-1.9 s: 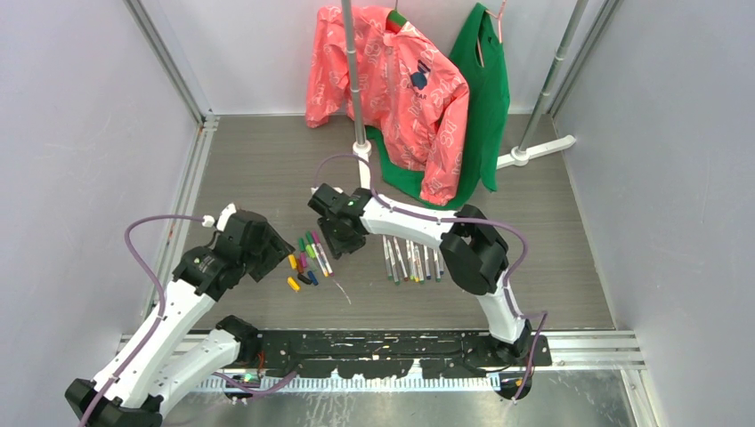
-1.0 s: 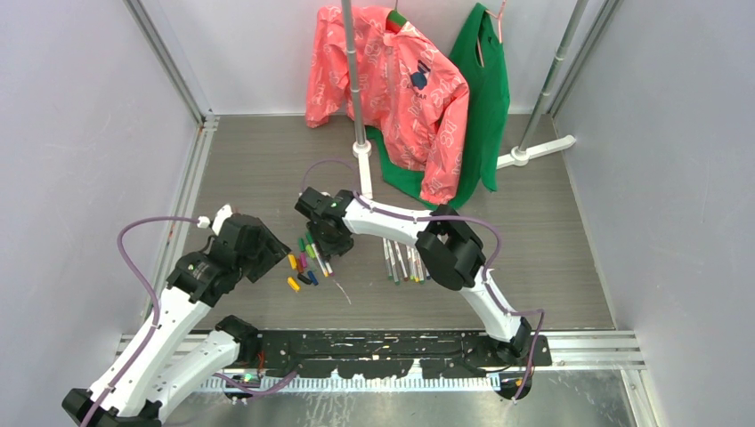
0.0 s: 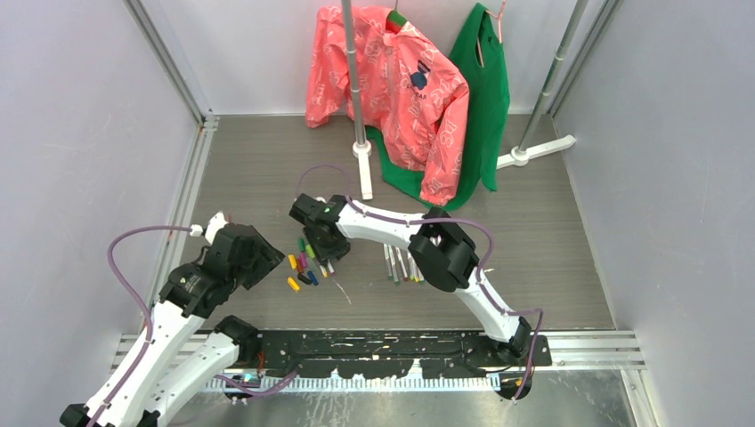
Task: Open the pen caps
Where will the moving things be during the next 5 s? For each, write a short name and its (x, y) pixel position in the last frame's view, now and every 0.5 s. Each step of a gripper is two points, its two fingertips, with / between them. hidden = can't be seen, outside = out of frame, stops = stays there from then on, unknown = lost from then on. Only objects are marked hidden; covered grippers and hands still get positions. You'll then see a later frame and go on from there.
white pen with magenta end: (326, 257) (324, 257) (322, 257) (334, 264) (336, 268) stops
robot's left gripper: (265, 268)/(281, 254) (264, 269)/(279, 255) (260, 273)/(278, 256) (265, 275)/(283, 256) (291, 269)/(308, 250) (307, 261)/(321, 242) (316, 257)/(328, 242) (329, 254)/(333, 251) stops
robot's right gripper: (326, 264)/(337, 258) (326, 268)/(335, 262) (327, 268)/(330, 266) (343, 274)/(346, 272) (352, 278)/(355, 276) (343, 282)/(346, 280) (339, 285)/(342, 284) (340, 286)/(343, 285) (339, 284)/(344, 282) (336, 283)/(342, 280) (336, 277)/(339, 276)

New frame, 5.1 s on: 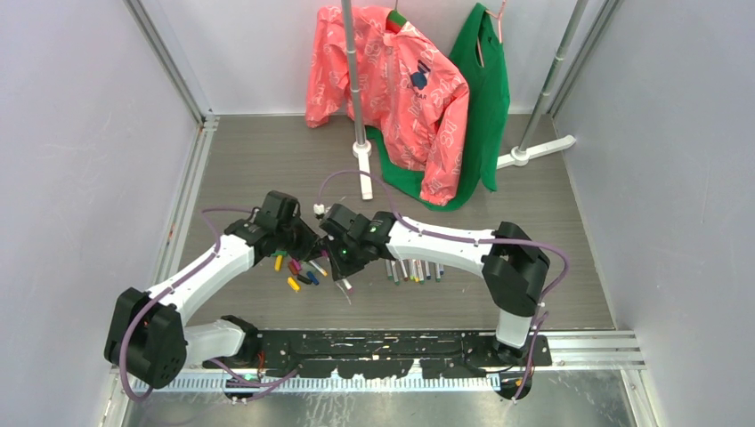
white pen with magenta end: (339, 272) (345, 266) (346, 263) (350, 266) (364, 268) (406, 258) (416, 257) (418, 257) (418, 257) (419, 254) (421, 251)
magenta pen cap: (324, 254) (330, 250) (330, 247) (320, 239) (308, 229) (299, 241) (288, 259) (287, 264) (284, 263) (282, 266) (280, 269)
robot's left gripper: (327, 250)/(329, 247) (331, 245)/(333, 243) (331, 244)/(333, 241) (326, 241)/(327, 238) (311, 225)/(312, 222) (298, 239)/(299, 236) (288, 261)/(290, 258) (286, 266)/(289, 263) (285, 268)/(290, 263) (284, 269)/(290, 263) (281, 261)/(291, 248)
robot's right gripper: (336, 276)/(339, 275) (341, 271)/(344, 269) (342, 269)/(345, 267) (339, 266)/(342, 264) (362, 282)/(365, 280) (395, 253)/(398, 252) (412, 247)/(415, 247) (418, 251)/(422, 250) (419, 253)/(425, 252) (420, 252)/(427, 251) (382, 237)/(392, 234)

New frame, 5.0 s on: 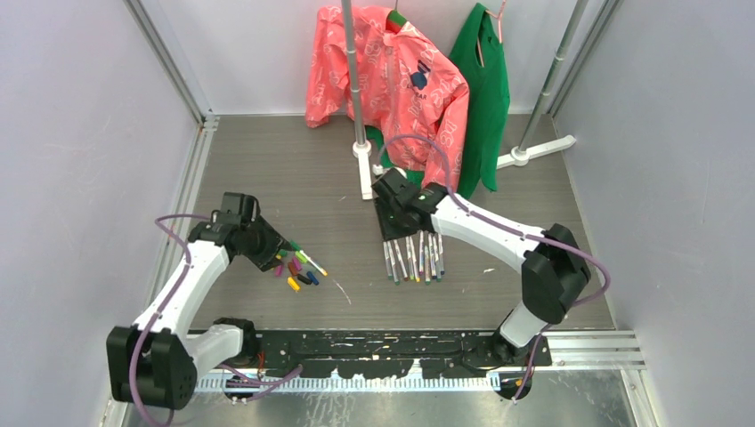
white pen with yellow end: (311, 262) (311, 262) (311, 262) (311, 262) (311, 262) (313, 262) (315, 262) (329, 263) (330, 265) (323, 265) (317, 263)
green pen cap: (295, 247) (295, 247) (295, 247) (295, 247) (295, 247) (296, 247) (297, 247) hidden (313, 249) (309, 248) (303, 245)
robot's left gripper: (281, 261)/(291, 249) (276, 260)/(289, 242) (272, 264)/(285, 247) (269, 267)/(283, 250) (269, 267)/(282, 251) (267, 269)/(280, 253) (264, 271)/(278, 255) (268, 271)/(280, 253) (280, 259)/(290, 241) (289, 258)/(300, 240) (296, 255)/(306, 240)
robot's right gripper: (385, 237)/(395, 234) (338, 247)/(349, 242) (319, 256)/(330, 249) (311, 261)/(321, 254) (313, 265)/(322, 258) (318, 268)/(324, 262) (319, 268)/(322, 266) (340, 271)/(343, 269) (334, 271)/(337, 269) (323, 271)/(326, 269) (320, 271)/(323, 269)

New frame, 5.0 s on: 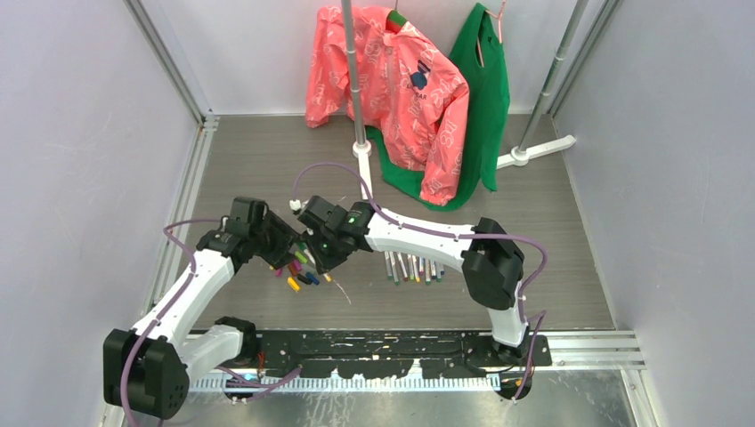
white pen with yellow end: (317, 263) (317, 262) (317, 261) (317, 261) (318, 262) (322, 264) (338, 271) (358, 286) (376, 284) (396, 255) (406, 256)
robot's left gripper: (295, 255)/(306, 240) (302, 247)/(305, 243) (304, 245)/(306, 241) (306, 242)/(308, 238) (306, 241)/(309, 237) (308, 245)/(310, 242) (317, 248)/(320, 244) (307, 227)/(309, 223) (303, 229)/(305, 225) (309, 239)/(313, 237) (313, 250)/(317, 247)
robot's right gripper: (320, 271)/(323, 269) (320, 270)/(323, 268) (320, 269)/(323, 267) (316, 267)/(321, 264) (314, 267)/(318, 263) (323, 271)/(325, 269) (334, 272)/(336, 271) (367, 301)/(369, 299) (371, 290)/(373, 288) (398, 252)/(401, 251) (405, 255)/(408, 255)

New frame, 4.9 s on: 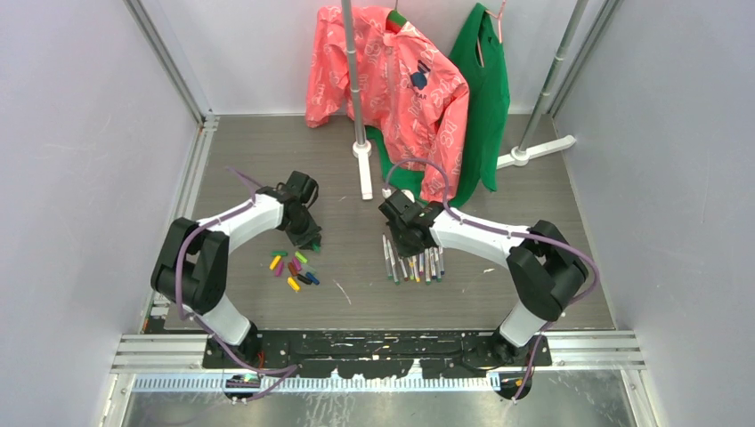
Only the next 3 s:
robot's left gripper: (313, 247)/(316, 244) (315, 252)/(321, 249) (315, 254)/(323, 251) (309, 244)/(319, 239) (283, 208)/(298, 200) (262, 211)/(280, 204) (252, 215)/(272, 209)
robot's right gripper: (404, 254)/(407, 253) (404, 256)/(408, 255) (403, 255)/(411, 253) (399, 243)/(412, 239) (411, 212)/(435, 208) (450, 198)/(489, 199) (469, 202)/(509, 207)

